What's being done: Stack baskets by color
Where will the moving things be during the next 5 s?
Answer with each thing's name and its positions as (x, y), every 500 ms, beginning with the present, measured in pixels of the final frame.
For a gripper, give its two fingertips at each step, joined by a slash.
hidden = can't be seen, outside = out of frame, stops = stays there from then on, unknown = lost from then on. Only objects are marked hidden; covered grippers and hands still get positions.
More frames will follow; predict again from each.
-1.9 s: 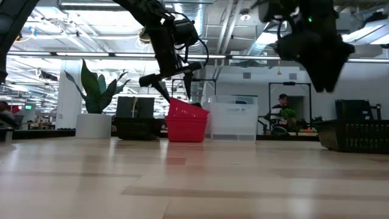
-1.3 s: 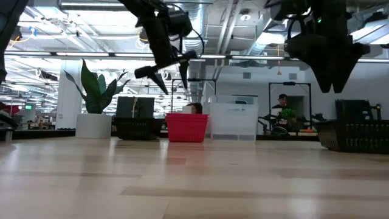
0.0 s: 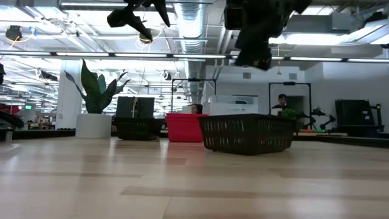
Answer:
black plastic basket: (247, 134) (247, 134) (247, 134) (232, 126) (196, 107) (159, 87) (150, 100) (146, 109) (142, 114) (141, 119) (139, 124)
left gripper: (152, 41)/(170, 27) (189, 74)/(212, 62) (200, 115)/(219, 105) (195, 131)/(210, 122) (166, 107)/(176, 102) (137, 84)/(141, 82) (130, 96)/(133, 94) (126, 104)/(130, 103) (121, 109)/(125, 108) (124, 109)/(133, 108) (146, 61)/(161, 56)
right gripper: (235, 64)/(238, 64) (281, 36)/(284, 36) (289, 26)/(292, 26) (294, 20)/(297, 20) (293, 18)/(296, 19) (291, 17)/(294, 17) (291, 16)/(294, 17) (291, 16)/(294, 17) (291, 16)/(294, 17) (291, 16)/(294, 17) outside

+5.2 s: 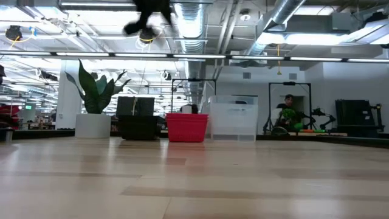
left gripper: (157, 38)/(174, 30) outside outside (80, 1)/(66, 0) (87, 17)/(75, 10) (98, 44)/(89, 26) stops
right gripper: outside outside outside (318, 9)/(336, 0) (314, 24)/(328, 14) (307, 49)/(317, 37) (307, 51)/(317, 41) stops

